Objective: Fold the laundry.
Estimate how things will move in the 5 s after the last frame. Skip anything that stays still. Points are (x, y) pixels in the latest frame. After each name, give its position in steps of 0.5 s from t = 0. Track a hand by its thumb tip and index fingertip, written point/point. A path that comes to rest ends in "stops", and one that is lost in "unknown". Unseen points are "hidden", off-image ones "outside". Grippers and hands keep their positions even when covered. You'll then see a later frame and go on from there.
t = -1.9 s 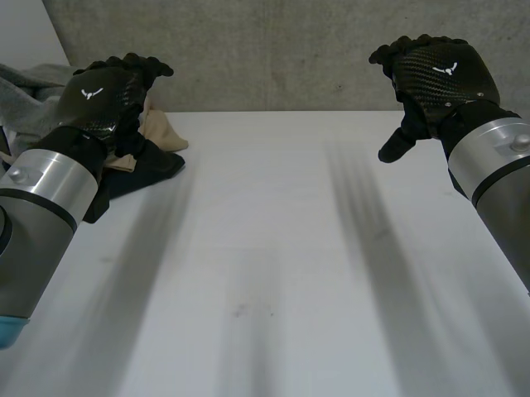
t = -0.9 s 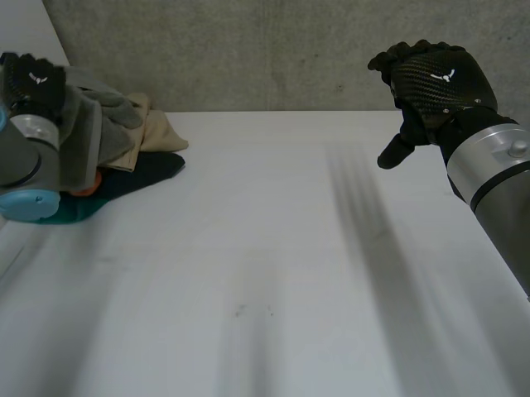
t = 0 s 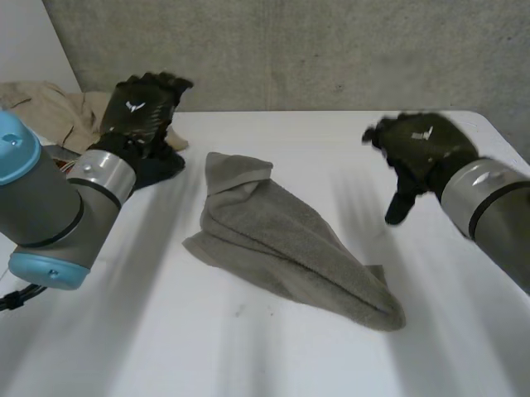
gray towel: (286, 244) (286, 244) (286, 242) (286, 187) (286, 208) (286, 236) (286, 238) (286, 250) (286, 256) (285, 254) (279, 242)
left robot hand: (176, 165)/(191, 84) (217, 210)/(248, 151) (234, 182)/(244, 155) (204, 164)/(214, 139) (174, 209)/(189, 158) (235, 242)/(255, 181) (244, 222)/(256, 193) (236, 224)/(258, 175) (257, 235)/(282, 183) (254, 224)/(274, 197) (195, 187)/(209, 160)
right robot hand: (391, 220)/(365, 137) (349, 304)/(335, 236) (354, 280)/(340, 240) (364, 215)/(349, 178) (364, 247)/(343, 213) (363, 290)/(338, 258) (369, 287)/(343, 255) (369, 260)/(338, 230) (358, 252)/(327, 228) (362, 249)/(346, 234) (416, 219)/(400, 202)

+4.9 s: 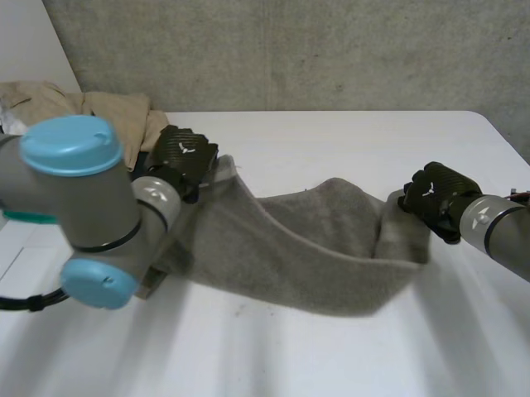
gray towel: (282, 244) (268, 235) (255, 225) (235, 197) (213, 164) (191, 131) (230, 166) (285, 219) (286, 41) (293, 142) (298, 203)
left robot hand: (199, 189)/(214, 161) (179, 182)/(191, 156) (159, 175)/(169, 150) outside outside outside outside (168, 190)/(178, 165) outside outside (193, 222)/(209, 166)
right robot hand: (418, 219)/(402, 203) (409, 220)/(392, 202) (399, 221)/(382, 201) (370, 227)/(356, 195) (335, 236)/(326, 188) (300, 244)/(296, 181) (334, 231)/(323, 179) (385, 212)/(364, 179) outside outside (383, 244)/(368, 217)

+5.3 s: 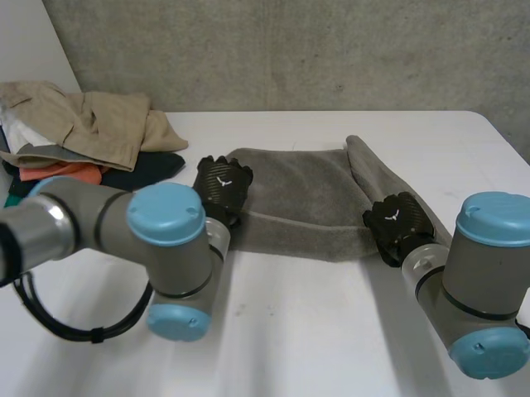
gray towel: (298, 203) (298, 202) (302, 202) (309, 205) (299, 198) (286, 173) (286, 93) (286, 41) (287, 100) (289, 159) (289, 195)
left robot hand: (236, 223)/(250, 174) (212, 223)/(219, 190) (186, 219)/(192, 198) (166, 208)/(175, 184) (160, 177)/(168, 157) (149, 144)/(153, 126) (139, 78)/(141, 60) (131, 37)/(134, 19) (135, 99)/(140, 79) (139, 161)/(146, 139) (140, 203)/(149, 180)
right robot hand: (382, 248)/(366, 220) (385, 247)/(370, 220) (400, 254)/(384, 221) (418, 276)/(399, 229) (373, 276)/(358, 235) (387, 225)/(377, 203) (432, 111)/(424, 92) (463, 38)/(458, 19) (440, 123)/(436, 96) (417, 208)/(415, 173) (409, 245)/(407, 212)

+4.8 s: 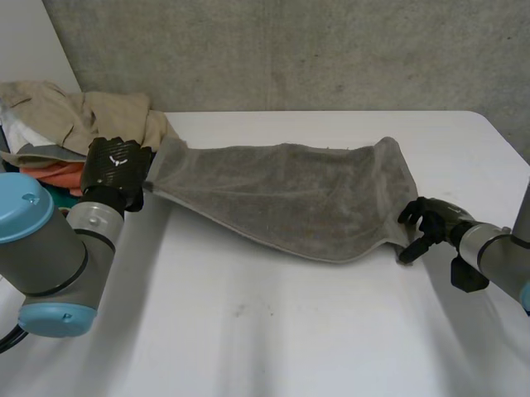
gray towel: (290, 194) (287, 196) (295, 238) (298, 219) (292, 212) (290, 213) (326, 217) (347, 216) (321, 226) (315, 228) (315, 228)
left robot hand: (142, 198)/(150, 175) (137, 210)/(147, 186) (122, 291)/(139, 268) (149, 209)/(159, 188) (176, 167)/(177, 119) (168, 188)/(173, 122) (156, 208)/(165, 131) (152, 210)/(161, 133) (187, 198)/(202, 118) (210, 209)/(230, 129) (215, 228)/(237, 148)
right robot hand: (403, 259)/(402, 219) (419, 224)/(415, 202) (486, 290)/(465, 269) (441, 206)/(427, 182) (425, 173)/(411, 120) (435, 204)/(424, 166) (499, 210)/(491, 188) (387, 176)/(362, 147) (333, 201)/(306, 137) (353, 207)/(335, 158) (394, 237)/(381, 201)

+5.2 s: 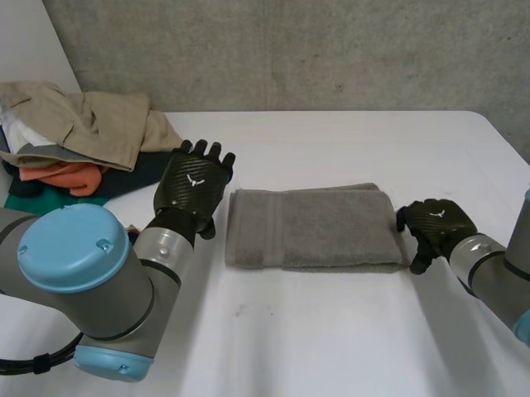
gray towel: (315, 228) (315, 228) (315, 226) (295, 228) (275, 230) (267, 231) (267, 231) (261, 225) (400, 189) (496, 174) (507, 175)
left robot hand: (210, 236)/(229, 156) (209, 236)/(229, 156) (209, 239)/(229, 160) (221, 251)/(238, 177) (233, 262)/(247, 193) (236, 229)/(258, 153) (254, 226)/(303, 144) (255, 226)/(303, 144) (256, 230)/(304, 149) (256, 235)/(304, 155) (232, 211)/(272, 141)
right robot hand: (416, 269)/(401, 227) (405, 255)/(394, 220) (397, 251)/(389, 229) (354, 256)/(344, 220) (311, 261)/(298, 211) (311, 231)/(296, 165) (311, 281)/(296, 218) (291, 243)/(290, 211) (428, 197)/(435, 168) outside outside

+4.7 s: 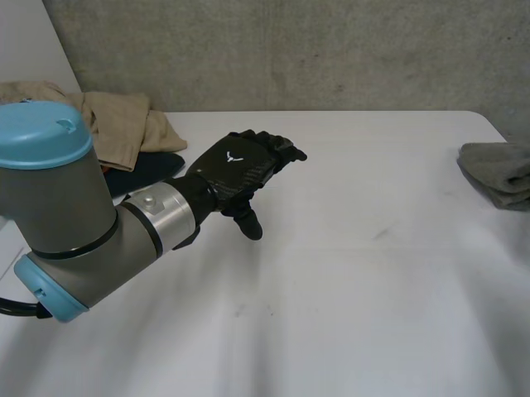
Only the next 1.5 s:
tan shorts: (84, 127) (89, 122) (94, 118) (99, 114)
left robot hand: (257, 237)/(305, 157) (216, 194)/(250, 131) (175, 151)/(194, 105) (134, 108)/(139, 79)

